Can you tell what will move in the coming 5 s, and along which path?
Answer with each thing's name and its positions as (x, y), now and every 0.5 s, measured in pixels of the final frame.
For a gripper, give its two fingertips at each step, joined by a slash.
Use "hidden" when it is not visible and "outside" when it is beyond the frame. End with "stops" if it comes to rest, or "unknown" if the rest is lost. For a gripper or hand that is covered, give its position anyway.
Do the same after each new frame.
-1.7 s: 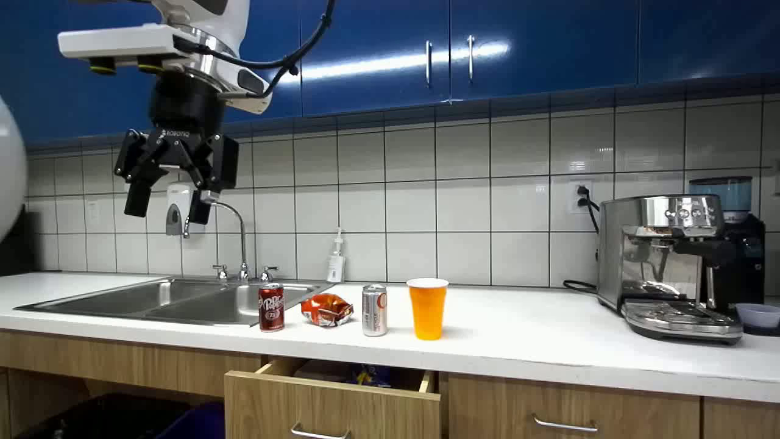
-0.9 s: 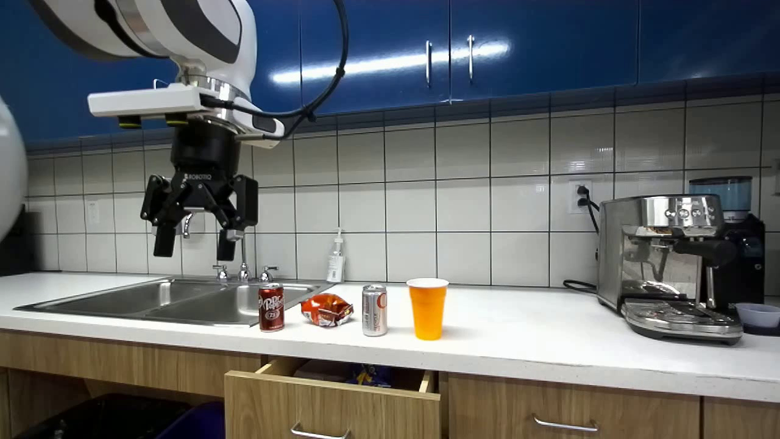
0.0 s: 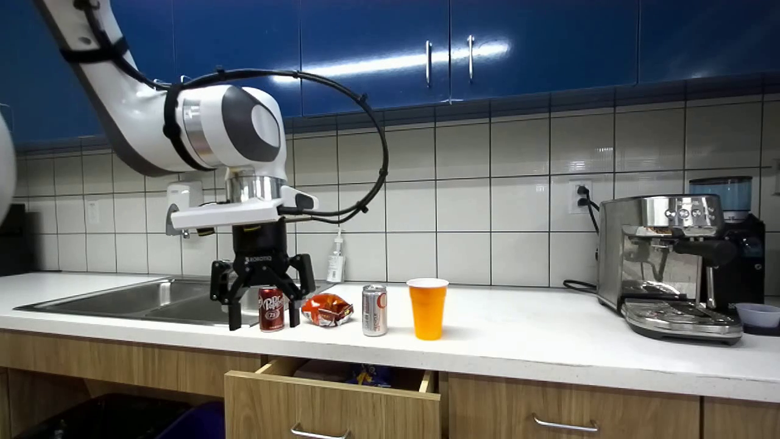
gripper: (293, 325)/(237, 329) (321, 337)/(271, 339) (334, 338)/(289, 339) (339, 349)/(297, 348) (340, 356)/(298, 354) (340, 356)/(298, 354) (335, 360)/(293, 357) (332, 370)/(290, 369) (335, 377)/(293, 376) (336, 385)/(295, 383) (335, 387)/(293, 384)

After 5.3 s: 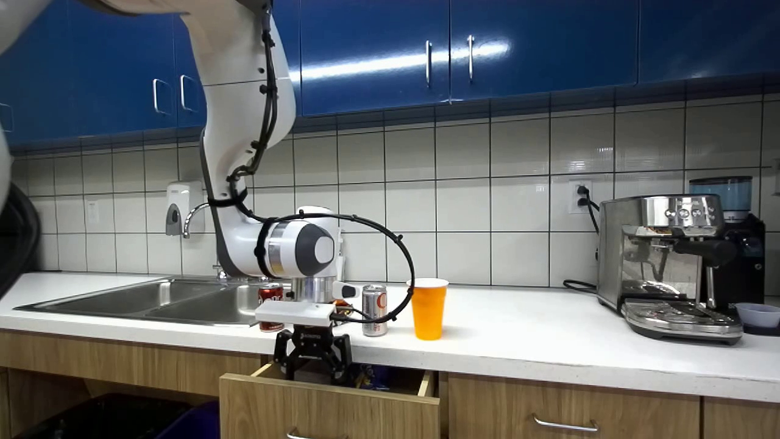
wooden drawer: (329, 402) (328, 404) (323, 405) (315, 407) (308, 409) stops
gripper: (332, 390)/(290, 386) (330, 393)/(287, 389) (322, 400)/(279, 395) (300, 416)/(254, 408) (282, 431)/(235, 421) (279, 430)/(233, 419) (290, 406)/(245, 395) (309, 371)/(268, 362) (322, 343)/(283, 335) (339, 324)/(302, 316) (348, 317)/(310, 310)

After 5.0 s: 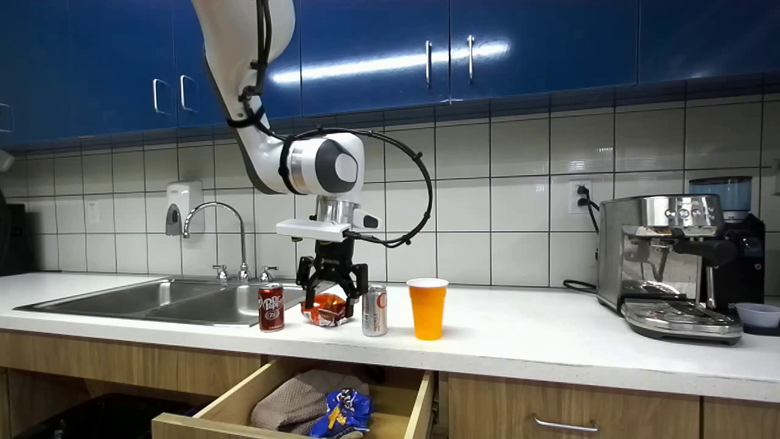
silver soda can: (374, 311) (374, 311) (374, 311) (374, 311) (374, 311) (374, 311) (374, 311) (374, 311) (372, 311) (364, 307) (356, 310)
gripper: (348, 317)/(310, 310) (348, 316)/(312, 308) (355, 302)/(323, 294) (371, 296)/(341, 289) (378, 299)/(351, 291) (383, 303)/(356, 296) (381, 306)/(360, 300) (379, 307)/(362, 302) (378, 307)/(360, 302) (369, 302)/(352, 297) (363, 301)/(344, 297)

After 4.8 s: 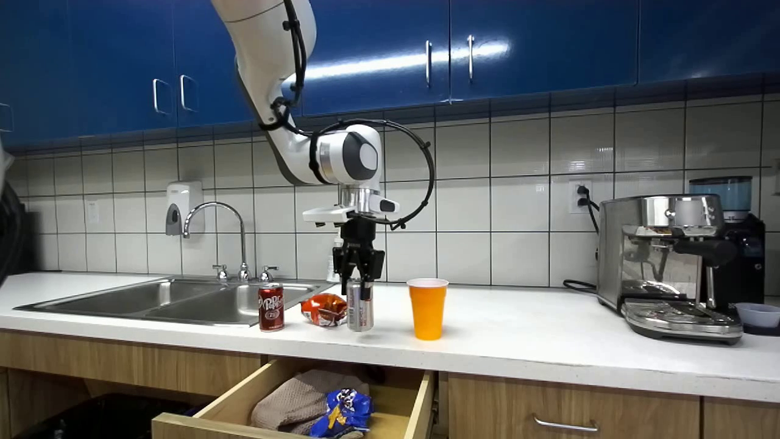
silver soda can: (360, 305) (350, 318) (333, 342) (313, 359) (306, 369) (297, 385) (291, 406) (285, 418) (282, 425) stops
gripper: (365, 300)/(347, 296) (357, 310)/(337, 306) (339, 336)/(318, 331) (319, 353)/(296, 347) (313, 361)/(291, 355) (303, 376)/(280, 371) (297, 398)/(274, 392) (291, 411)/(268, 405) (289, 422)/(265, 414) (293, 421)/(263, 412) (297, 415)/(261, 404)

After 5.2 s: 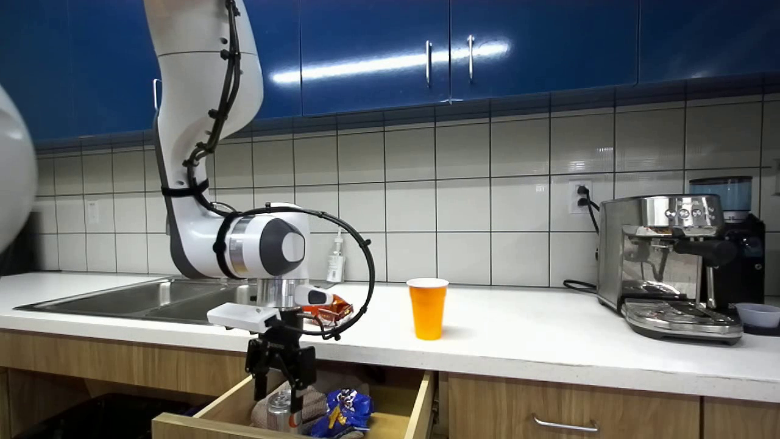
gripper: (296, 410)/(260, 400) (301, 387)/(265, 378) (308, 361)/(274, 353) (308, 364)/(273, 355) (308, 364)/(273, 355) (308, 364)/(273, 355) (308, 364)/(273, 355) (308, 351)/(273, 344) (303, 324)/(268, 320) (295, 301)/(258, 300) (289, 285)/(254, 283)

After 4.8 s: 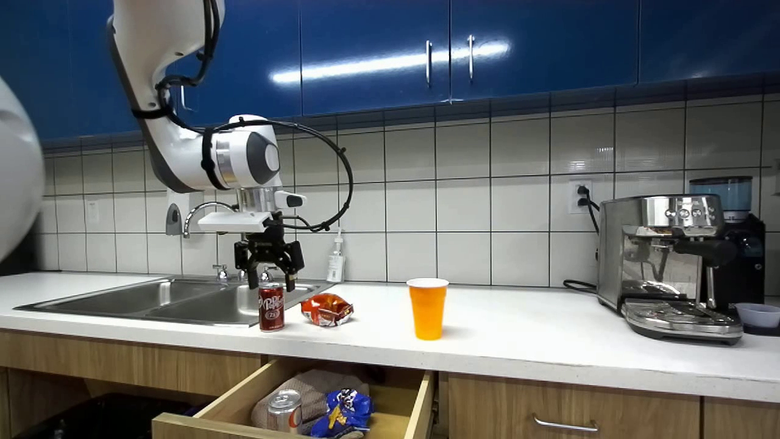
red Dr Pepper can: (271, 307) (271, 307) (271, 307) (271, 307) (271, 307) (271, 307) (271, 307) (271, 307) (271, 305) (277, 303) (290, 312)
gripper: (290, 290)/(255, 288) (289, 279)/(254, 278) (288, 277)/(255, 276) (287, 285)/(254, 283) (288, 295)/(256, 294) (288, 304)/(255, 303) (284, 307)/(261, 307) (283, 307)/(261, 307) (283, 304)/(260, 304) (289, 299)/(265, 299) (303, 310)/(279, 309)

